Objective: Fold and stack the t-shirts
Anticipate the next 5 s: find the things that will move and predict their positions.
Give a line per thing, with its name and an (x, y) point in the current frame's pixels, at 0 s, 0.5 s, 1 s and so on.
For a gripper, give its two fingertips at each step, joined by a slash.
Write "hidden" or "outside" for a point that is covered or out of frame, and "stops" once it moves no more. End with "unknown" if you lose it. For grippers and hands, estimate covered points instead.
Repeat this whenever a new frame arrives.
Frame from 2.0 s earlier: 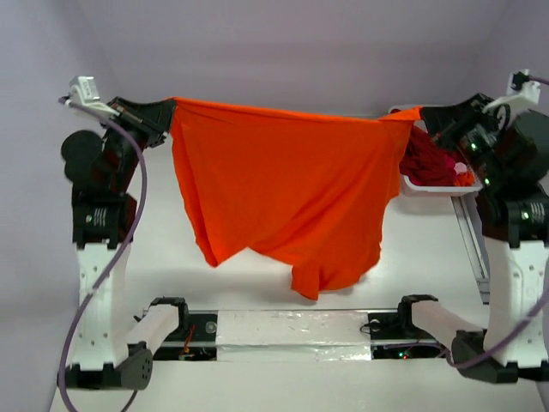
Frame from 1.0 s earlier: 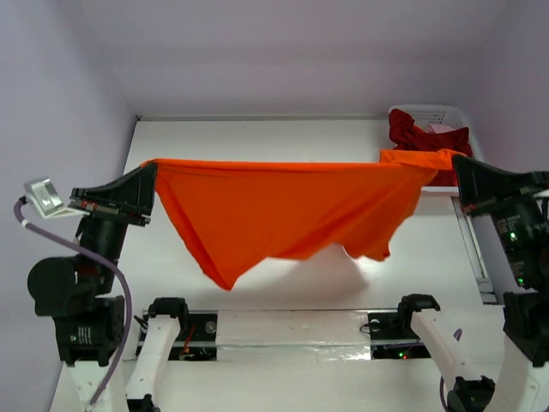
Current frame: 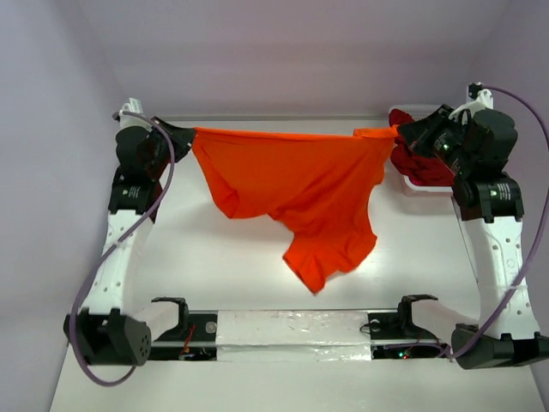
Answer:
orange t-shirt: (302, 191) (307, 184) (308, 180) (295, 182) (288, 228) (287, 287) (280, 283) (289, 249) (294, 227) (292, 225) (289, 221)
robot's left gripper: (192, 130)/(193, 129) (207, 137)/(208, 136) (211, 133)/(212, 132) (180, 110)/(181, 109) (165, 190)/(166, 189) (123, 246)/(124, 247) (147, 213)/(148, 213) (175, 178)/(176, 177) (194, 170)/(195, 169) (199, 157)/(200, 155) (204, 151)/(205, 150)
robot's right gripper: (404, 124)/(404, 124) (388, 126)/(388, 126) (371, 132)/(371, 132) (399, 105)/(399, 105) (436, 199)/(436, 199) (457, 260)/(457, 260) (440, 226)/(440, 226) (406, 173)/(406, 173) (382, 155)/(382, 155) (370, 143)/(370, 143) (357, 145)/(357, 145)

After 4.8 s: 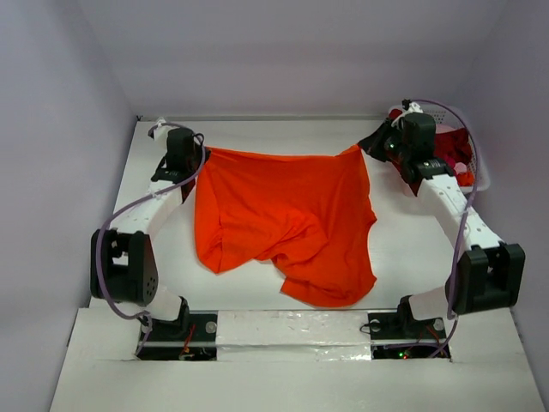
orange t-shirt: (289, 221) (288, 221) (284, 208) (283, 201) stops
robot's left gripper: (202, 149)/(203, 148) (202, 153)/(203, 152) (205, 139)/(206, 138) (201, 143)/(203, 142) (198, 146)/(199, 145) (196, 147)/(197, 146) (182, 154)/(195, 140) (181, 163)/(194, 146) (201, 159)/(205, 155) (206, 167)/(212, 160) (201, 168)/(207, 162)
robot's right gripper: (361, 142)/(361, 142) (356, 139)/(356, 139) (346, 129)/(346, 129) (340, 120)/(340, 120) (337, 122)/(337, 122) (335, 121)/(335, 121) (334, 125)/(334, 125) (331, 116)/(351, 127) (346, 122)/(347, 123) (343, 125)/(344, 126) (343, 125)/(344, 126)

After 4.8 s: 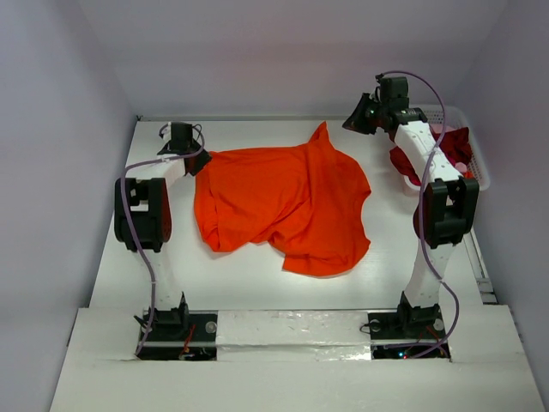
robot's left gripper: (202, 166)/(208, 160) (201, 164)/(207, 158) (205, 166)/(211, 161) (207, 160)/(213, 154) (208, 161)/(215, 155) (205, 164)/(213, 157) (205, 164)/(212, 157) (208, 161)/(215, 154) (209, 158)/(213, 154) (208, 160)/(212, 156) (204, 167)/(210, 161)

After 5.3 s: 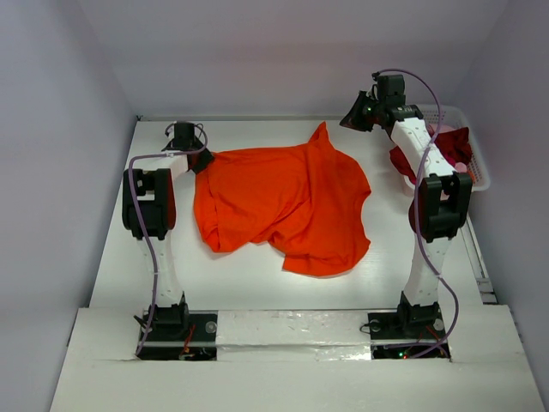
robot's left gripper: (206, 166)/(212, 160) (209, 165)/(214, 160) (211, 162)/(212, 161) (211, 163)/(212, 162) (216, 159)/(217, 158) (216, 155)/(217, 154) (217, 155)/(218, 153) (217, 155)/(218, 154) (217, 155)/(218, 154) (216, 150)/(217, 149) (216, 148)/(217, 147)
robot's right gripper: (340, 123)/(340, 123) (340, 122)/(340, 122) (339, 123)/(339, 123) (324, 121)/(339, 130) (319, 127)/(329, 134) (315, 122)/(323, 129) (319, 120)/(328, 127) (322, 120)/(330, 127) (319, 125)/(326, 132) (320, 128)/(324, 132) (319, 121)/(324, 126)

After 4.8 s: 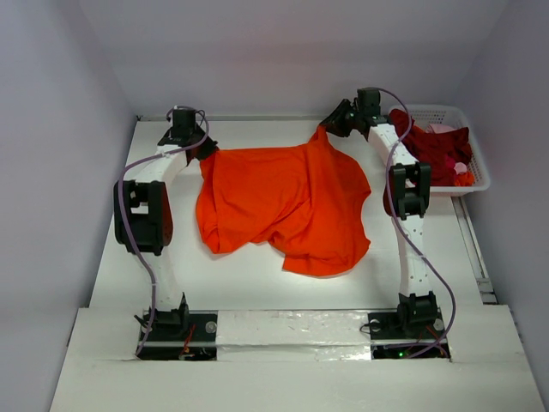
orange t-shirt: (284, 203) (284, 203) (284, 203) (284, 203) (284, 202) (285, 201) (284, 196) (278, 172) (276, 158) (289, 194) (285, 256)
robot's left gripper: (216, 149)/(217, 148) (216, 148)/(217, 147) (216, 145)/(217, 144) (215, 144)/(216, 143) (214, 144)/(215, 143) (214, 144)/(215, 143) (209, 141)/(210, 140) (184, 110)/(185, 109) (168, 102)/(169, 100) (157, 144)/(158, 143) (131, 199)/(133, 199)
robot's right gripper: (320, 125)/(324, 129) (320, 122)/(324, 127) (323, 126)/(326, 129) (318, 124)/(324, 130) (320, 127)/(320, 127) (320, 128)/(320, 128) (335, 109)/(335, 109) (360, 84)/(360, 84) (382, 81)/(382, 81) (421, 140)/(421, 140) (459, 211)/(459, 211)

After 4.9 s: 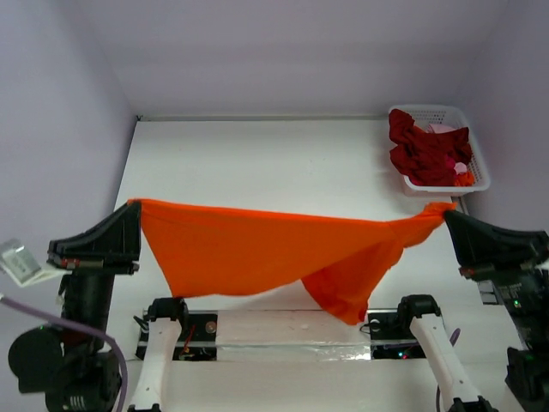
orange t-shirt: (282, 251) (295, 272) (285, 220) (310, 213) (287, 264) (295, 218) (297, 191) (297, 192) (303, 192) (288, 242) (277, 247)
robot's left gripper: (136, 192)/(137, 192) (138, 191)/(139, 191) (157, 144)/(158, 143) (134, 186)/(135, 186) (137, 194)/(139, 194) (182, 132)/(184, 130) (188, 137)/(189, 136) (191, 133)/(192, 132) (182, 131)/(183, 130) (146, 212)/(147, 212) (143, 161)/(145, 161)
robot's right gripper: (452, 201)/(452, 201) (453, 205)/(453, 205) (411, 139)/(411, 139) (452, 186)/(452, 186) (462, 219)/(462, 219) (412, 114)/(412, 114) (365, 125)/(365, 125) (348, 133)/(348, 133) (368, 113)/(368, 113) (430, 218)/(430, 218) (407, 141)/(407, 141)

